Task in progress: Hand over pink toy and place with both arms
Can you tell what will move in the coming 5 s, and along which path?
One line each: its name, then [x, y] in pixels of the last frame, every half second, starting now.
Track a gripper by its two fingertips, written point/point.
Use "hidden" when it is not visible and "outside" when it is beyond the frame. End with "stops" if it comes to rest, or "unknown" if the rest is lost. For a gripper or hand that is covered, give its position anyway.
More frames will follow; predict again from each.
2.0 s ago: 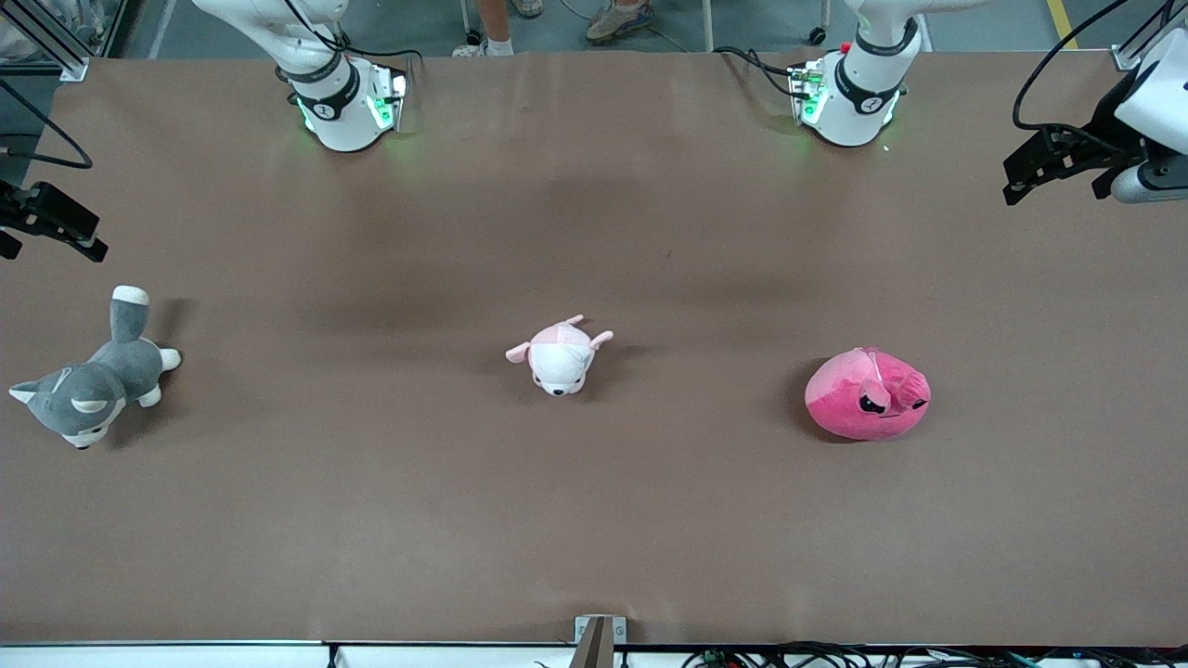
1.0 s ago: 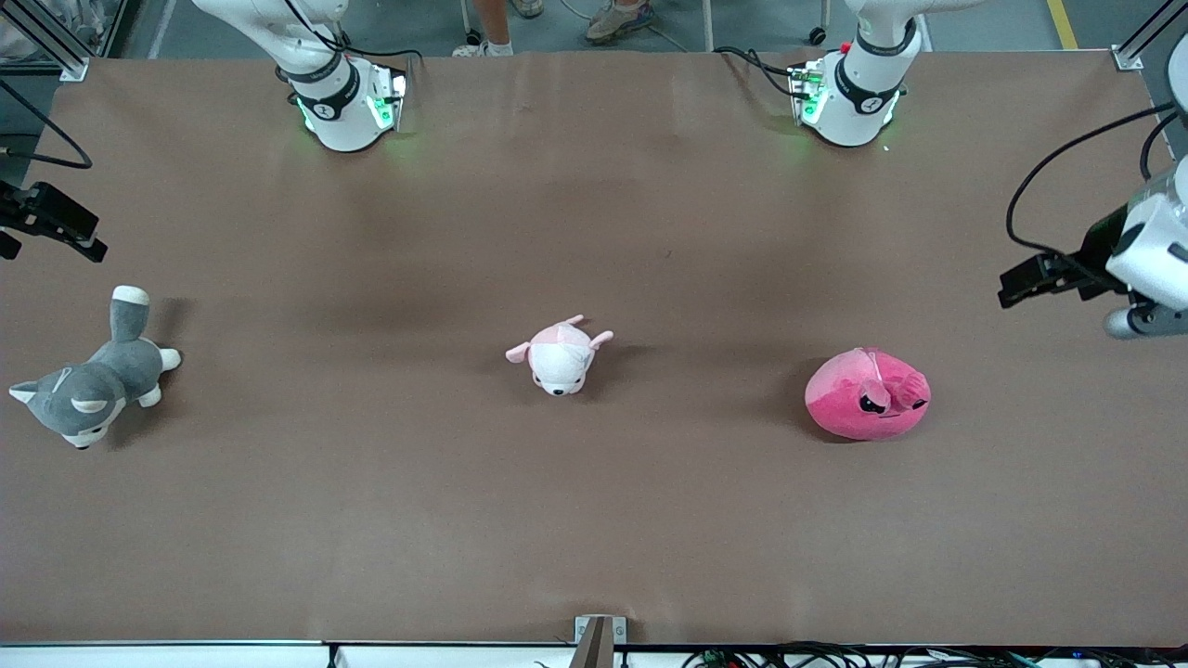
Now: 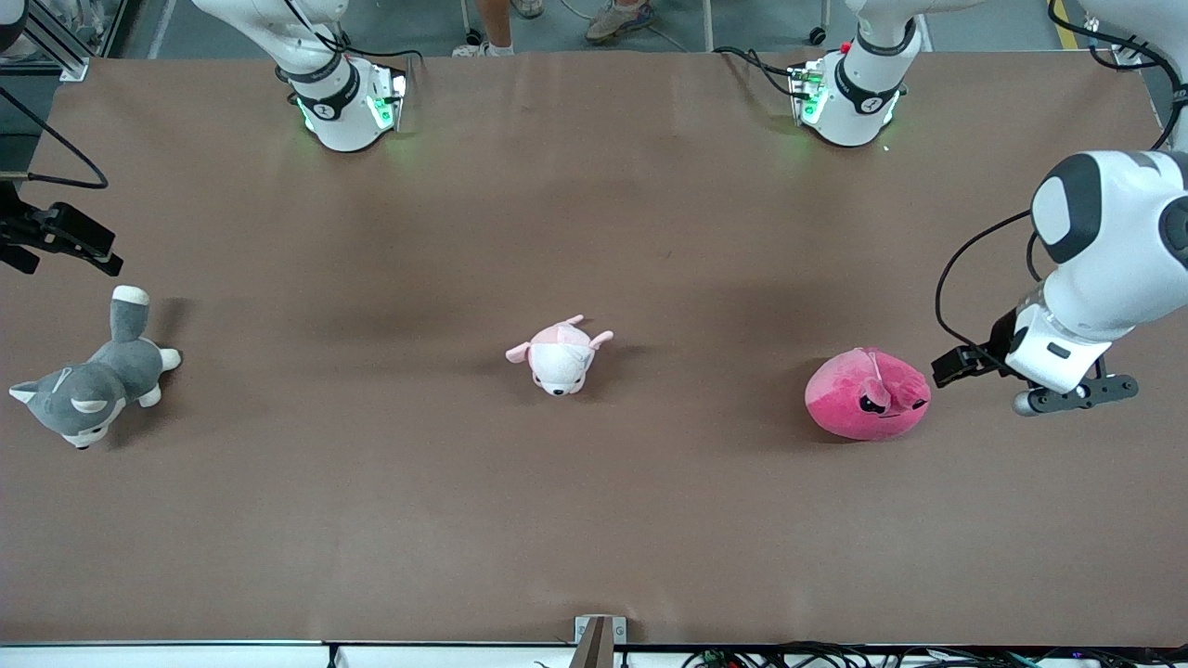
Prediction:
round bright pink plush toy: [867, 393] [867, 393] [867, 393] [869, 396] [874, 402] [864, 399] [756, 345] [651, 292] [572, 251] [559, 240] [551, 252]
robot's left gripper: [940, 382]/[998, 371] [923, 392]/[978, 382] [917, 392]/[956, 386] [913, 391]/[930, 389] [918, 394]/[922, 394] [923, 385]/[927, 385] [847, 328]/[851, 327] [686, 250]/[690, 248] [583, 224]/[587, 222] [552, 215]/[555, 213] [551, 219]/[554, 217]
robot's right gripper: [35, 273]/[113, 274] [46, 284]/[122, 285] [111, 276]/[174, 271] [204, 266]/[254, 251] [271, 231]/[309, 212] [314, 223]/[348, 197] [369, 245]/[399, 220] [409, 267]/[437, 246] [459, 256]/[490, 233] [472, 250]/[504, 225] [483, 248]/[515, 222]

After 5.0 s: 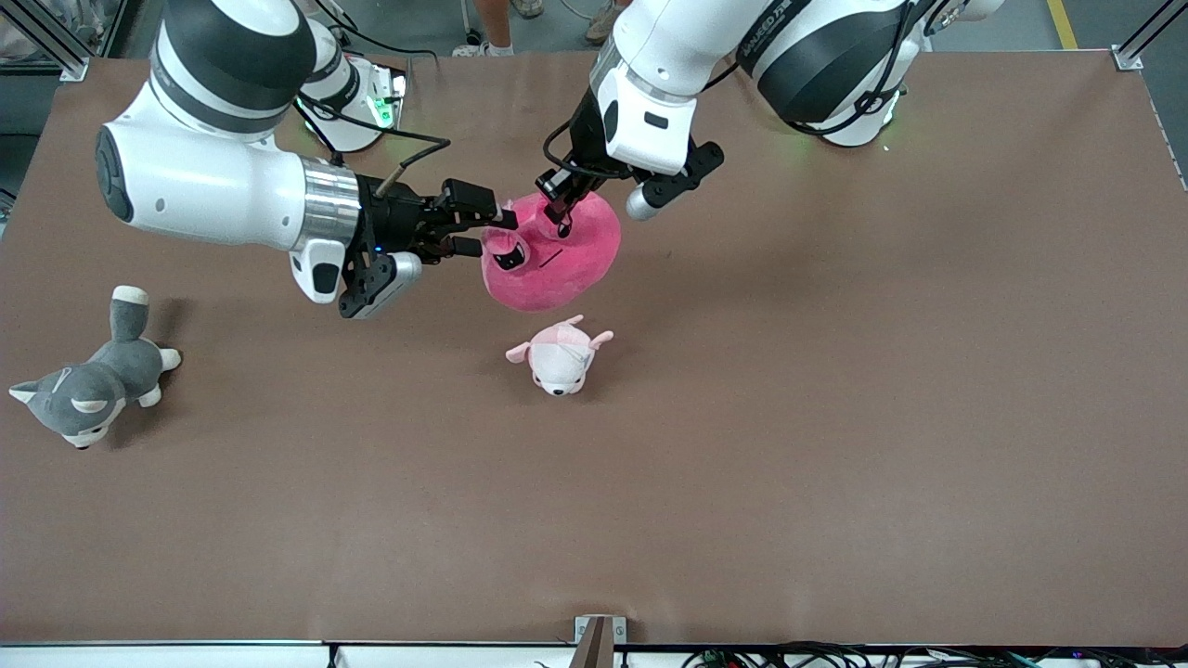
round bright pink plush toy: [551, 252] [546, 262] [554, 253] [561, 247] [551, 259] [526, 290] [497, 299] [350, 352] [300, 366] [302, 378] [295, 379]
robot's left gripper: [551, 219]/[554, 217] [551, 219]/[554, 217] [551, 219]/[554, 217] [551, 219]/[554, 217] [551, 221]/[555, 218] [543, 227]/[565, 213] [574, 265]/[621, 228] [711, 343]/[762, 308] [864, 362]/[918, 326] [974, 345]/[1039, 319] [1009, 299]/[1086, 282]
robot's right gripper: [483, 248]/[516, 222] [482, 255]/[516, 230] [491, 262]/[525, 237] [496, 265]/[517, 249] [504, 259]/[516, 251] [508, 258]/[513, 254] [467, 281]/[472, 278] [337, 322]/[343, 321] [262, 353]/[268, 353] [245, 370]/[250, 368] [251, 370]/[255, 369]

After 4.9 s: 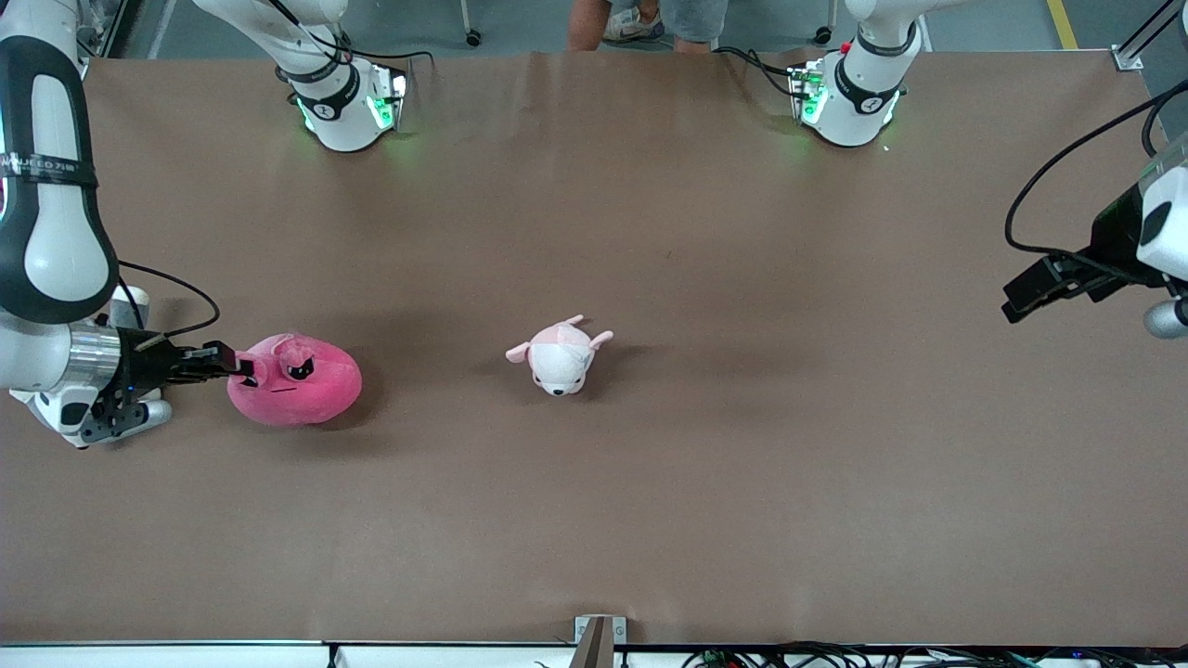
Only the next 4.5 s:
robot's left gripper: [1011, 316]/[1086, 296] [985, 248]/[1063, 235] [961, 224]/[1040, 217] [974, 214]/[1054, 208] [975, 212]/[1054, 208] [974, 212]/[1053, 207] [974, 210]/[1053, 205] [975, 208]/[1056, 207] [983, 209]/[1065, 208] [993, 211]/[1076, 210]
robot's right gripper: [245, 372]/[249, 371] [253, 369]/[257, 367] [262, 371]/[265, 370] [267, 372]/[271, 370] [271, 374]/[277, 371] [194, 396]/[230, 379] [97, 363]/[157, 351] [10, 317]/[89, 315] outside/[68, 273] [19, 246]/[99, 246]

